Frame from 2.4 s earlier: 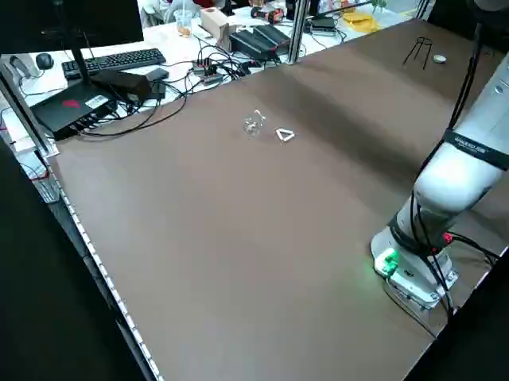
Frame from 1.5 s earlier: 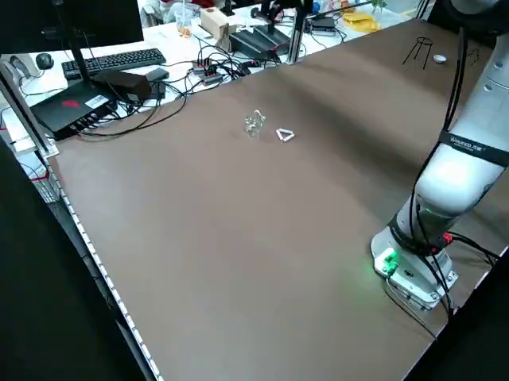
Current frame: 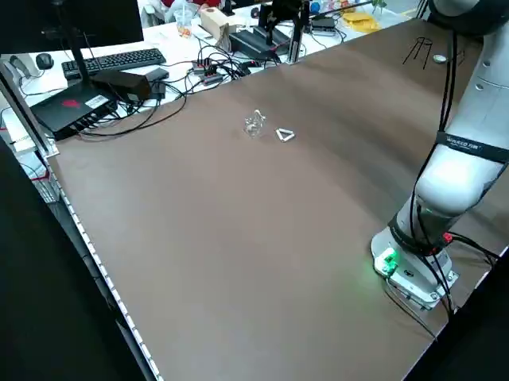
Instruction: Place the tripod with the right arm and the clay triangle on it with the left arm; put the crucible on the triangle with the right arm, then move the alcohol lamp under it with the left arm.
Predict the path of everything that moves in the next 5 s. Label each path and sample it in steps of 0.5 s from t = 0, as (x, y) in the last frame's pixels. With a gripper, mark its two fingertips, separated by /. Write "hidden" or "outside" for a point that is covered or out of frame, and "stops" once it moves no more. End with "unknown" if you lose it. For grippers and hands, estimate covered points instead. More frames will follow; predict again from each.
black metal tripod: (418, 52) (418, 52) (418, 52) (418, 52) (418, 52) (418, 52) (418, 52) (418, 52) (418, 52) (418, 52) (407, 59)
white clay triangle: (285, 135) (285, 135) (285, 135) (285, 135) (285, 135) (285, 135) (285, 135) (285, 135) (285, 134) (285, 134) (286, 123)
left gripper: (269, 45)/(297, 40) (279, 55)/(305, 51) (283, 74)/(307, 69) (283, 97)/(307, 91) (281, 112)/(302, 107) (277, 122)/(293, 118) (275, 131)/(288, 128) (275, 138)/(286, 135) (277, 136)/(285, 134) (278, 134)/(283, 133) (281, 122)/(284, 121)
right gripper: outside outside outside outside outside (425, 33)/(437, 36) (426, 37)/(435, 39) (428, 41)/(433, 44) (428, 42)/(433, 44) (429, 42)/(432, 44) (417, 49)/(420, 50)

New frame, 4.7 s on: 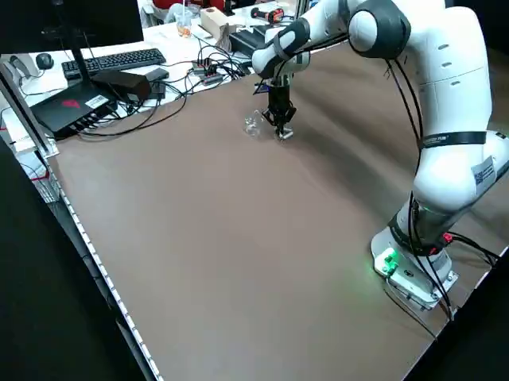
black metal tripod: (418, 52) (396, 65) (374, 77) (359, 87) (357, 91) (355, 95) stops
white clay triangle: (285, 133) (287, 113) (290, 93) (297, 78) (313, 74) (329, 70) (340, 68) (347, 67) (356, 69) (364, 71) (367, 75)
left gripper: (279, 133)/(282, 133) (282, 111)/(286, 111) (286, 89)/(289, 89) (293, 73)/(297, 73) (310, 69)/(314, 69) (327, 66)/(331, 65) (337, 64)/(341, 63) (344, 64)/(348, 62) (352, 66)/(356, 65) (361, 69)/(364, 67) (365, 74)/(368, 72)
right gripper: (429, 42)/(432, 44) (407, 55)/(410, 56) (386, 67)/(389, 69) (371, 77)/(374, 78) (369, 80)/(372, 82) (367, 84)/(370, 85) (369, 69)/(374, 71) (372, 47)/(381, 50) (388, 40)/(398, 43) (404, 33)/(416, 37) (419, 33)/(432, 38)

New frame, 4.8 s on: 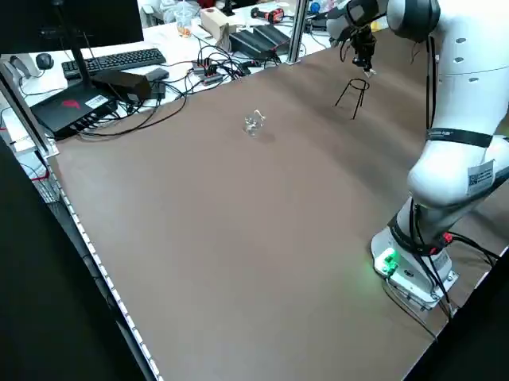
white clay triangle: (369, 72) (365, 79) (362, 83) stops
left gripper: (366, 71)/(369, 69) (363, 78)/(366, 76) (360, 84)/(364, 81) (356, 85)/(362, 80) (349, 83)/(360, 71) (320, 80)/(337, 67) (292, 76)/(313, 64) (265, 72)/(291, 60) (261, 66)/(286, 60) (258, 59)/(281, 60) (253, 65)/(275, 71)
right gripper: (414, 29)/(426, 33) (427, 39)/(441, 44) (435, 49)/(449, 54) (434, 56)/(447, 60) (435, 56)/(445, 60) (432, 50)/(442, 54) (429, 44)/(439, 48) (424, 38)/(435, 42) (408, 43)/(418, 47) (392, 49)/(402, 53) (378, 55)/(388, 59)

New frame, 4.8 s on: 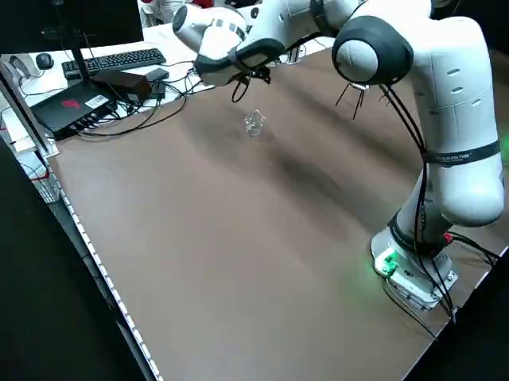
glass alcohol lamp: (254, 125) hidden hidden hidden hidden hidden hidden hidden hidden hidden (316, 106)
left gripper: (256, 56)/(278, 60) (247, 80)/(269, 87) (239, 104)/(259, 114) (241, 109)/(261, 120) (243, 115)/(263, 125) (245, 120)/(265, 130) (249, 121)/(262, 129) (257, 116)/(270, 124) (271, 110)/(285, 118) (292, 106)/(305, 114) (310, 104)/(323, 112)
right gripper: (382, 52)/(392, 56) (373, 60)/(383, 64) (363, 67)/(374, 72) (362, 71)/(372, 75) (360, 75)/(371, 79) (359, 78)/(369, 82) (359, 78)/(369, 82) (358, 73)/(372, 78) (374, 53)/(387, 57) (398, 31)/(407, 34) (414, 20)/(422, 21)

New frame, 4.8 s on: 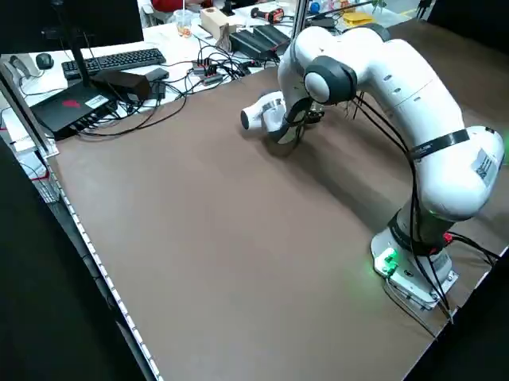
glass alcohol lamp: (313, 106) (321, 105) (328, 104) (335, 103) (339, 103) (343, 103) (346, 103) (345, 103) (342, 104) (339, 105) (336, 105)
left gripper: (307, 105)/(320, 113) (314, 104)/(327, 112) (322, 103)/(334, 111) (329, 102)/(341, 110) (333, 102)/(345, 109) (337, 102)/(349, 109) (340, 102)/(352, 109) (337, 101)/(350, 109) (331, 100)/(347, 110) (324, 98)/(342, 110) (318, 96)/(336, 107)

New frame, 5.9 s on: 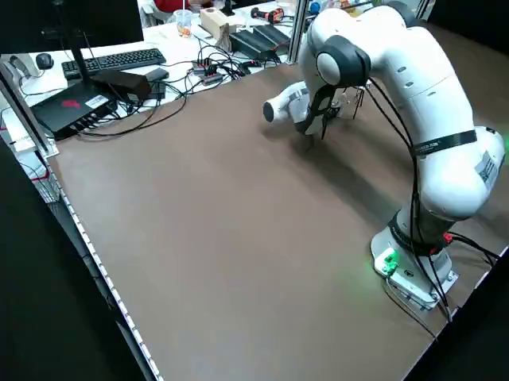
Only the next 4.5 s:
glass alcohol lamp: (336, 104) (340, 103) (344, 102) (347, 102) stops
left gripper: (328, 99)/(340, 109) (332, 99)/(345, 108) (337, 99)/(349, 107) (341, 98)/(353, 107) (340, 96)/(353, 105) (329, 86)/(345, 95) (318, 76)/(337, 86) (303, 55)/(326, 63) (287, 39)/(314, 40) (277, 52)/(307, 46)

